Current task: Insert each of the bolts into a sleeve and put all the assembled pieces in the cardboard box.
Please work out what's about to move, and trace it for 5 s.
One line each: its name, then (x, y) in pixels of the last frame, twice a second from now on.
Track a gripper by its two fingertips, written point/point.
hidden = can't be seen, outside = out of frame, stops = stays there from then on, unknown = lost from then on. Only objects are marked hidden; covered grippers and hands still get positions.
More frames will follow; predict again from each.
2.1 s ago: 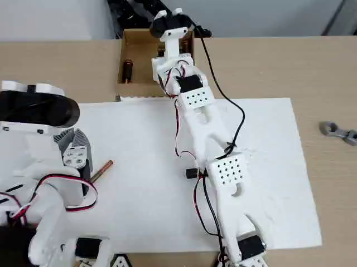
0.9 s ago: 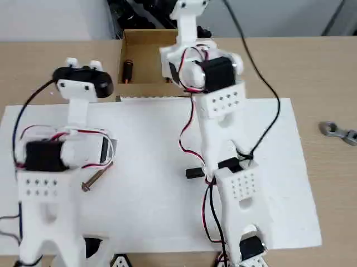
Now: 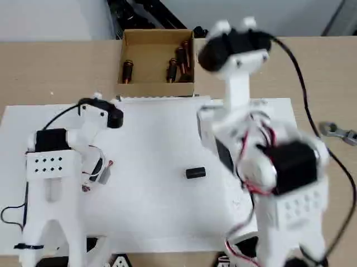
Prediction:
copper bolt: (98, 175) (98, 175) (98, 175) (98, 175) (98, 175) (98, 175) (97, 173) (92, 167) (90, 148) (104, 146) (108, 149)
left gripper: (93, 172)/(104, 183) (90, 174)/(102, 186) (88, 177)/(99, 190) (83, 180)/(91, 193) (84, 179)/(93, 192) (89, 177)/(99, 192) (91, 174)/(98, 184) (86, 167)/(91, 175) (84, 148)/(88, 157) (96, 144)/(99, 154) (101, 148)/(103, 158)
right gripper: (204, 110)/(222, 107) (214, 126)/(231, 124) (224, 143)/(239, 142) (230, 154)/(244, 152) (230, 154)/(244, 152) (230, 154)/(244, 152) (229, 155)/(240, 154) (229, 155)/(239, 154) (229, 155)/(239, 154) (228, 156)/(238, 155) (228, 157)/(236, 157)

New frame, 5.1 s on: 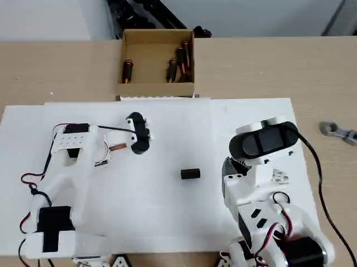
left gripper: (102, 149)/(104, 159) (103, 150)/(107, 161) (102, 150)/(113, 175) (97, 129)/(116, 143) (86, 141)/(116, 137) (82, 148)/(105, 139) (92, 149)/(116, 137) (102, 151)/(127, 135) (97, 164)/(118, 144) (97, 164)/(115, 142) (101, 162)/(116, 145)
right gripper: (228, 157)/(235, 157) (228, 157)/(235, 157) (228, 157)/(235, 157) (229, 159)/(236, 158) (227, 159)/(233, 159) (224, 159)/(230, 159) (213, 160)/(221, 159) (203, 161)/(211, 159) (196, 159)/(206, 157) (192, 158)/(202, 156) (192, 158)/(202, 156)

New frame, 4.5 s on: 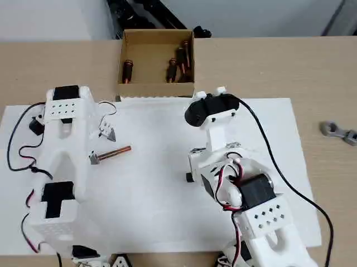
copper bolt: (111, 154) (112, 152) (112, 151) (102, 153) (94, 136) (81, 112) (67, 117) (45, 153) (19, 159) (20, 159) (23, 159)
left gripper: (97, 164)/(115, 142) (101, 162)/(116, 145) (104, 161)/(116, 147) (100, 157)/(106, 153) (92, 139)/(99, 137) (77, 113)/(86, 113) (62, 118)/(73, 118) (40, 146)/(50, 145) (14, 155)/(24, 153) (16, 157)/(25, 155) (18, 159)/(28, 157)
right gripper: (192, 158)/(202, 156) (192, 158)/(202, 156) (192, 158)/(202, 156) (192, 158)/(202, 156) (191, 155)/(201, 152) (188, 149)/(199, 145) (185, 155)/(197, 144) (191, 171)/(201, 153) (192, 177)/(199, 158) (192, 181)/(196, 162) (192, 184)/(195, 166)

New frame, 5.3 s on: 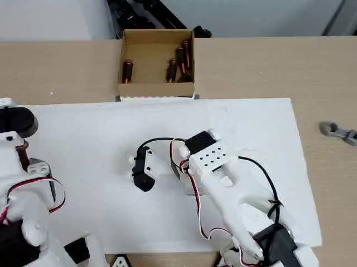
copper bolt: (25, 159) (25, 159) (25, 159) (25, 158) (24, 155) (36, 137) (56, 108) (71, 105) (86, 101) (96, 99) (109, 97)
black sleeve: (192, 177) (192, 178) (192, 179) (190, 170) (188, 145) (187, 123) (187, 106) (176, 113) (164, 119) (158, 118) (155, 122)
left gripper: (20, 160)/(30, 158) (20, 160)/(30, 158) (20, 160)/(30, 158) (20, 160)/(30, 158) (20, 157)/(29, 155) (32, 137)/(41, 135) (53, 106)/(63, 104) (68, 103)/(78, 102) (83, 101)/(93, 100) (92, 98)/(104, 98) (104, 96)/(119, 96)
right gripper: (192, 186)/(195, 168) (192, 185)/(194, 171) (192, 185)/(194, 174) (189, 175)/(192, 165) (185, 149)/(192, 142) (182, 128)/(193, 123) (181, 113)/(193, 109) (170, 120)/(181, 116) (158, 128)/(169, 123) (152, 127)/(164, 122) (149, 131)/(161, 125)

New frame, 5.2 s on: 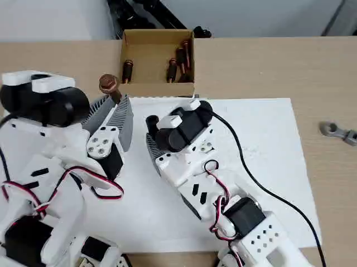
copper bolt: (117, 97) (114, 96) (123, 99) (133, 101) (133, 103) (133, 104) (135, 102) (135, 100) (136, 101) (135, 103) (135, 105)
black sleeve: (154, 125) (146, 126) (146, 126) (145, 126) (145, 128) (145, 129) stops
left gripper: (110, 95)/(126, 95) (108, 94)/(123, 93) (116, 98)/(132, 98) (126, 98)/(141, 99) (127, 101)/(142, 101) (128, 102)/(142, 102) (130, 101)/(144, 101) (130, 98)/(144, 99) (131, 101)/(144, 102) (130, 104)/(143, 104) (129, 106)/(143, 105)
right gripper: (148, 133)/(160, 127) (139, 135)/(152, 128) (139, 135)/(152, 128) (139, 135)/(152, 128) (139, 137)/(151, 130) (139, 138)/(151, 131) stops

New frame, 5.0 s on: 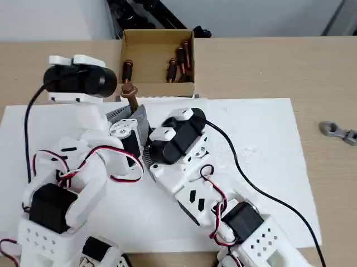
copper bolt: (135, 105) (141, 117) (145, 126) (149, 110) (157, 73) (162, 54) (165, 56) (163, 59) stops
black sleeve: (146, 131) (147, 130) (148, 130) (151, 114) (159, 76) (163, 55) (166, 56) (165, 59) stops
left gripper: (129, 106)/(143, 105) (132, 109)/(150, 108) (132, 110)/(155, 110) (114, 109)/(133, 109) (86, 115)/(93, 116) (76, 122)/(82, 123) stops
right gripper: (141, 140)/(152, 133) (142, 139)/(153, 132) (143, 139)/(154, 132) (146, 122)/(157, 116) (152, 82)/(164, 77) (159, 59)/(169, 55) (163, 59)/(173, 53) (165, 59)/(178, 52) (169, 52)/(185, 46) (186, 49)/(204, 45) (204, 56)/(224, 55)

